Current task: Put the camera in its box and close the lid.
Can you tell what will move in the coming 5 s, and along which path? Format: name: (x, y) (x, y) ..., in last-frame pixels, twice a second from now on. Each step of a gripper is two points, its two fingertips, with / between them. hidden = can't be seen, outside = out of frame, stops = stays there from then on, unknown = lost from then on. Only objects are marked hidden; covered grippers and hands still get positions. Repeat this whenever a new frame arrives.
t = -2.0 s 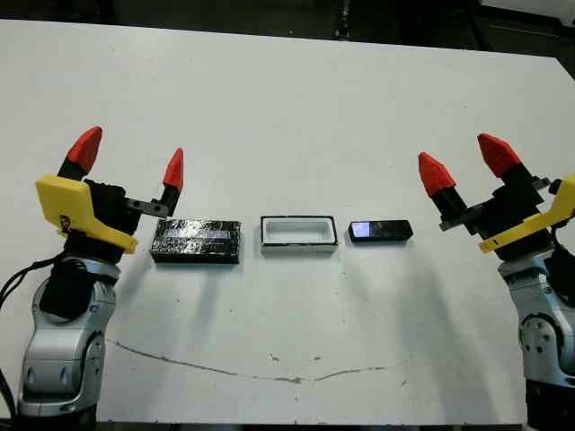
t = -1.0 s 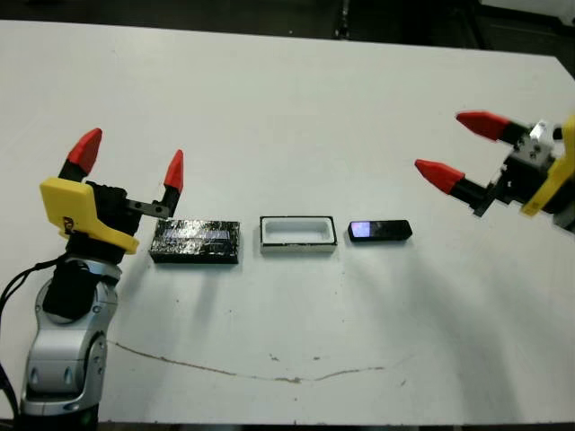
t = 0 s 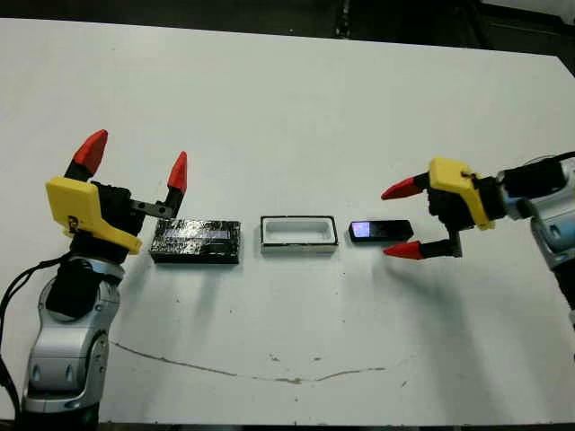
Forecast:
small black camera: (381, 231) (381, 231) (381, 231) (379, 239) (384, 238) (363, 181) (305, 194) (288, 206) (292, 210) (293, 215) (296, 221)
right gripper: (383, 251)/(381, 198) (374, 260)/(371, 208) (370, 258)/(369, 217) (368, 251)/(367, 228) (374, 250)/(372, 227) (350, 190)/(356, 166) (296, 206)/(296, 181) (280, 218)/(279, 193) (282, 222)/(283, 199) (282, 226)/(284, 204) (285, 232)/(287, 210)

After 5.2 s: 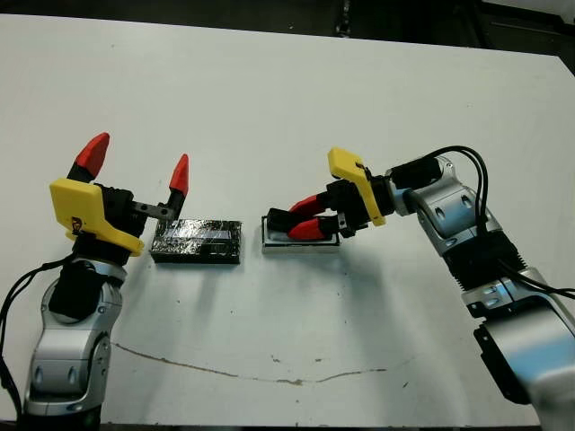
left gripper: (108, 133)/(187, 154) (108, 133)/(187, 154) (109, 134)/(188, 154) (110, 133)/(188, 154) (109, 130)/(187, 153) (118, 116)/(190, 156) (159, 126)/(195, 189) (199, 160)/(200, 230) (209, 186)/(203, 255) (204, 199)/(199, 264) (203, 208)/(198, 269)
right gripper: (287, 234)/(288, 213) (291, 234)/(292, 213) (294, 237)/(295, 211) (303, 234)/(306, 200) (332, 198)/(348, 156) (380, 185)/(410, 154) (418, 198)/(441, 189) (428, 202)/(436, 198) (429, 202)/(434, 199) (425, 203)/(430, 200) (423, 204)/(428, 201)

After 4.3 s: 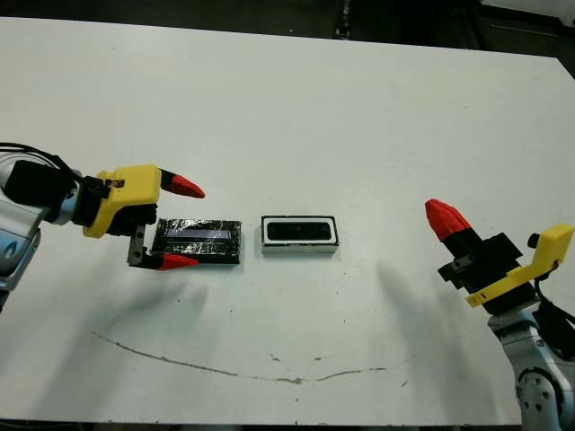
glossy black box lid: (196, 242) (196, 242) (196, 242) (196, 242) (199, 242) (203, 239) (217, 212) (249, 214) (255, 212) (261, 215) (267, 220)
left gripper: (205, 196)/(199, 262) (204, 204)/(199, 267) (202, 213)/(198, 272) (208, 218)/(206, 273) (207, 220)/(212, 264) (203, 220)/(215, 258) (211, 195)/(234, 227) (243, 199)/(263, 233) (251, 197)/(267, 232) (258, 199)/(272, 234) (264, 204)/(277, 239)
right gripper: (426, 202)/(431, 199) (424, 203)/(429, 201) (422, 204)/(426, 202) (421, 205)/(426, 202) (424, 204)/(428, 201) (424, 204)/(429, 200) (420, 205)/(425, 201) (419, 207)/(423, 203) stops

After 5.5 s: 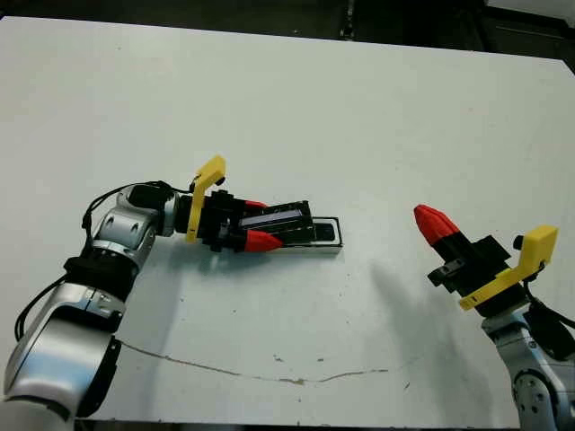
glossy black box lid: (273, 225) (282, 224) (293, 225) (302, 226) (306, 228) (310, 228) (313, 229) (309, 231) (306, 233) (302, 233) (299, 233)
left gripper: (270, 208)/(283, 243) (279, 207)/(293, 243) (289, 207)/(303, 243) (299, 208)/(312, 245) (304, 209)/(317, 245) (309, 209)/(322, 246) (313, 210)/(325, 249) (313, 211)/(322, 257) (313, 212)/(318, 265) (290, 212)/(297, 268) (235, 204)/(251, 257)
right gripper: (414, 208)/(419, 205) (416, 207)/(420, 204) (420, 207)/(425, 203) (422, 206)/(427, 203) (425, 205)/(429, 202) (428, 205)/(433, 201) (431, 205)/(437, 201) (431, 206)/(436, 202) (431, 207)/(436, 203) (428, 208)/(433, 204) (424, 209)/(429, 205)

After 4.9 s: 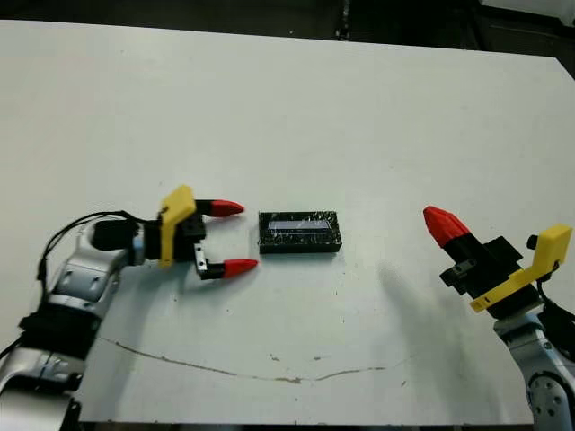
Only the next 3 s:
left gripper: (244, 209)/(259, 262) (212, 177)/(236, 224) (247, 130)/(277, 161) (293, 167)/(304, 178) (309, 189)/(313, 193) (311, 191)/(314, 194) (268, 163)/(272, 167)

